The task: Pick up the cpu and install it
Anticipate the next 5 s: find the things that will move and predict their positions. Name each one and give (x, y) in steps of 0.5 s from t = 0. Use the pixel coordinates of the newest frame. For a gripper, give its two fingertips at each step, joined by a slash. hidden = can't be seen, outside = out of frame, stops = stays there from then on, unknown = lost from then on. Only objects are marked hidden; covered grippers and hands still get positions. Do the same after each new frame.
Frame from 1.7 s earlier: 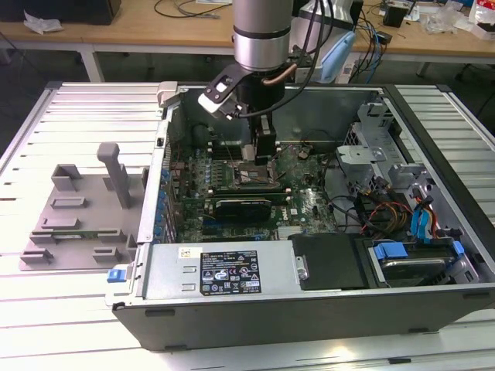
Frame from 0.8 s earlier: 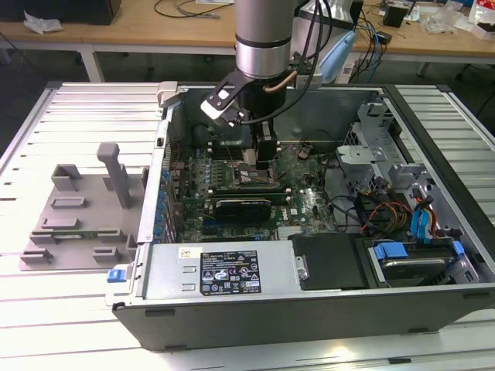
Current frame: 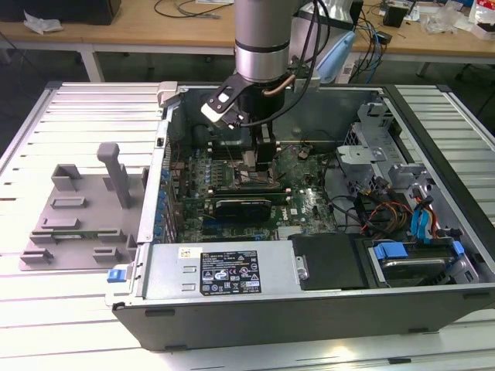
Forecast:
square silver CPU: (256, 158) (256, 161) (255, 163) (255, 164) (255, 166) (255, 167) stops
gripper: (261, 171)/(257, 155) (261, 174)/(257, 158) (260, 174)/(257, 158) (260, 177)/(256, 161) (259, 178)/(256, 163) (259, 179)/(256, 163) (259, 179)/(256, 164) stops

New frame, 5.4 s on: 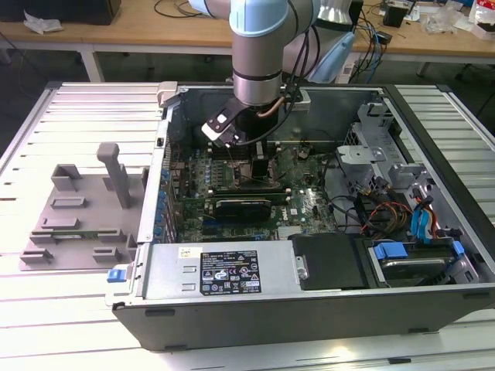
gripper: (257, 183)/(255, 168) (257, 183)/(255, 168) (257, 183)/(255, 168) (257, 184)/(254, 166) (257, 183)/(254, 165) (257, 184)/(254, 164) (258, 180)/(254, 160) (258, 180)/(254, 160) (257, 175)/(255, 167) (255, 171)/(255, 171) (255, 171)/(255, 171)

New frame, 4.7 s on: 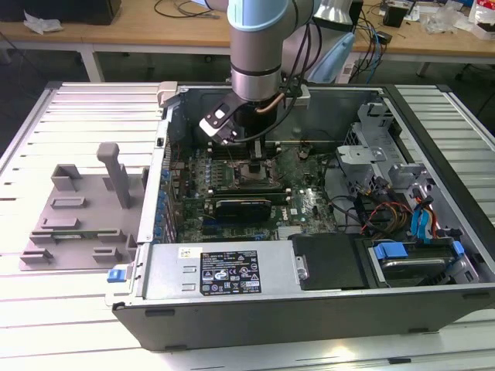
gripper: (254, 171)/(254, 170) (254, 172)/(254, 171) (254, 172)/(254, 172) (254, 173)/(254, 173) (254, 170)/(254, 170) (255, 164)/(255, 164) (256, 158)/(256, 158) stops

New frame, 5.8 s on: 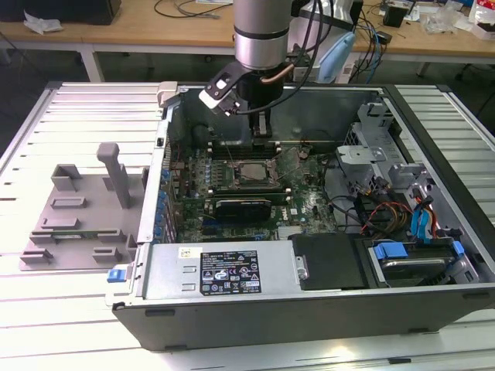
gripper: (258, 152)/(258, 152) (258, 150)/(258, 150) (258, 147)/(258, 147) (259, 145)/(259, 145) (259, 143)/(259, 143) (259, 141)/(259, 140) (260, 140)/(260, 140) (265, 140)/(265, 140) (268, 140)/(268, 140) (271, 140)/(271, 140) (274, 141)/(274, 141)

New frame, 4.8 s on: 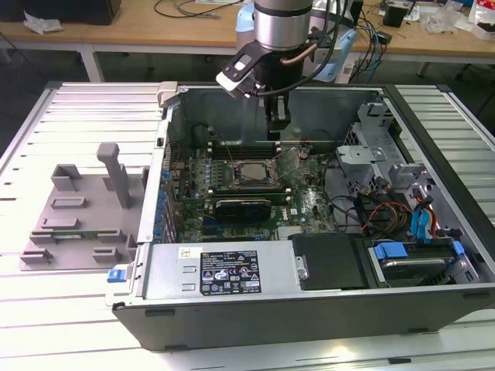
gripper: (273, 140)/(272, 140) (276, 141)/(276, 141) (280, 142)/(279, 142) (282, 143)/(282, 143) (285, 144)/(284, 144) (285, 144)/(285, 144) (286, 144)/(286, 144) (288, 144)/(288, 144) (290, 144)/(290, 144) (293, 146)/(293, 145) (298, 147)/(298, 146)

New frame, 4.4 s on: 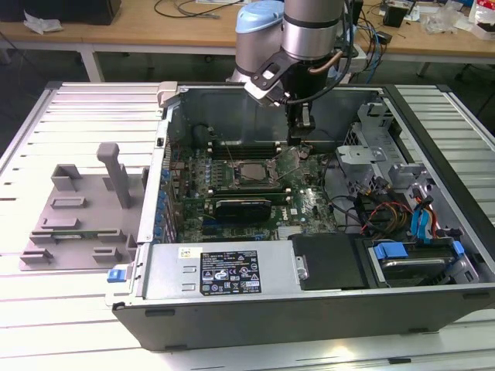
gripper: (293, 145)/(293, 145) (297, 146)/(297, 146) (303, 147)/(303, 147) (305, 148)/(305, 148) (308, 148)/(308, 148) (307, 151)/(307, 150) (308, 153)/(308, 153) (308, 156)/(308, 156) (305, 157)/(305, 157) (302, 157)/(302, 157) (294, 157)/(294, 157)

